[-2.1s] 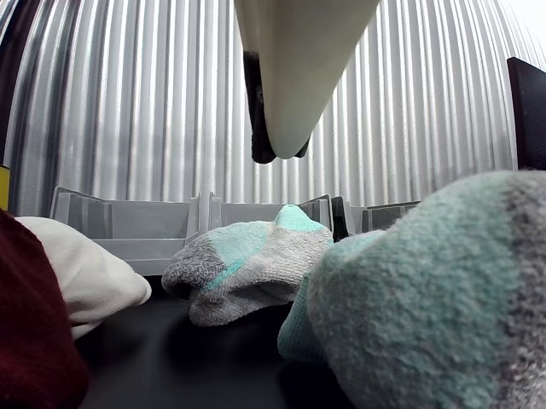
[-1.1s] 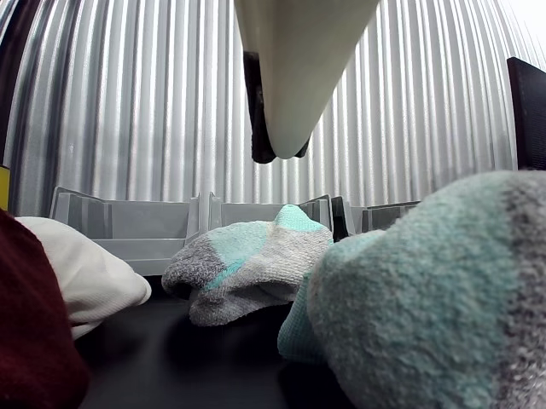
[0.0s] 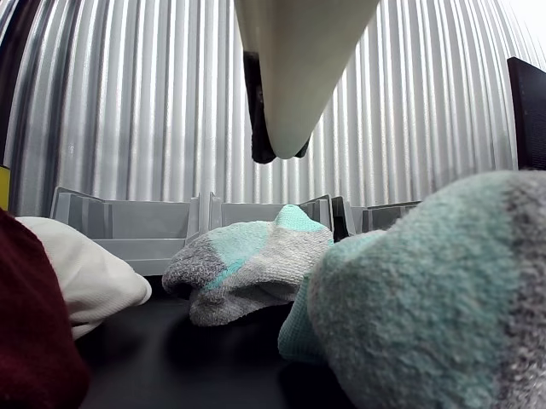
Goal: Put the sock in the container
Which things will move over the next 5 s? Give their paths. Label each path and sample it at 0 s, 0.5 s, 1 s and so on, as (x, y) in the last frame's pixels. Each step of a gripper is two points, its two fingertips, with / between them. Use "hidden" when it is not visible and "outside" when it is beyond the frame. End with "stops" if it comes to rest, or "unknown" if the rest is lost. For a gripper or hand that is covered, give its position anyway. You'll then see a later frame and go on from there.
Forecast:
dark red sock: (32, 324) (32, 324) (32, 324) (56, 312) (66, 307) (98, 303) (177, 315) (196, 316) (237, 317) (262, 317) (252, 317)
white robot gripper: (285, 157)/(265, 159) (285, 140)/(265, 143) (285, 54)/(265, 57) outside outside outside outside (299, 72)/(276, 66) (294, 123)/(262, 133) (297, 125)/(217, 156) (300, 146)/(180, 169)

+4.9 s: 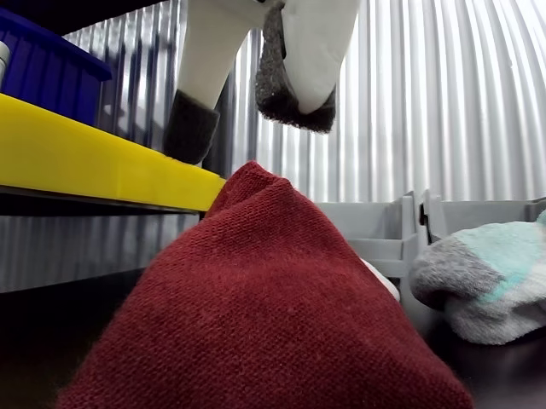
dark red sock: (262, 317) (213, 316) (218, 318) (263, 272) (285, 102) (281, 122) (280, 153) (280, 174) (275, 204) (261, 231) (239, 231)
white robot gripper: (299, 122)/(183, 158) (307, 241)/(169, 212) (307, 303)/(177, 256) (306, 237)/(241, 218) (290, 80)/(276, 80) (283, 108)/(273, 107) (280, 144)/(272, 142) (280, 165)/(271, 164) (278, 155)/(265, 147) (276, 141)/(258, 128) outside

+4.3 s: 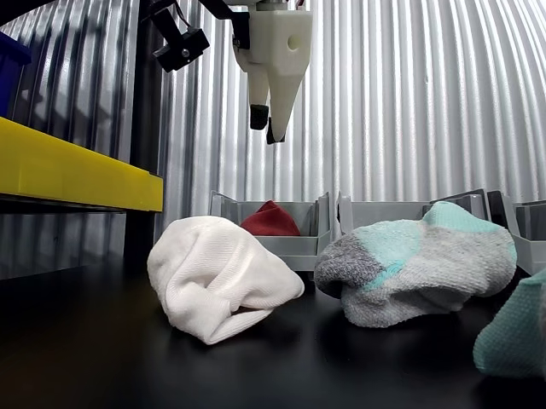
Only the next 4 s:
dark red sock: (270, 231) (248, 231) (226, 231) (204, 232) (181, 231) (171, 231) stops
white robot gripper: (276, 141)/(258, 128) outside outside outside outside outside outside (280, 107)/(264, 110) (280, 107)/(264, 110)

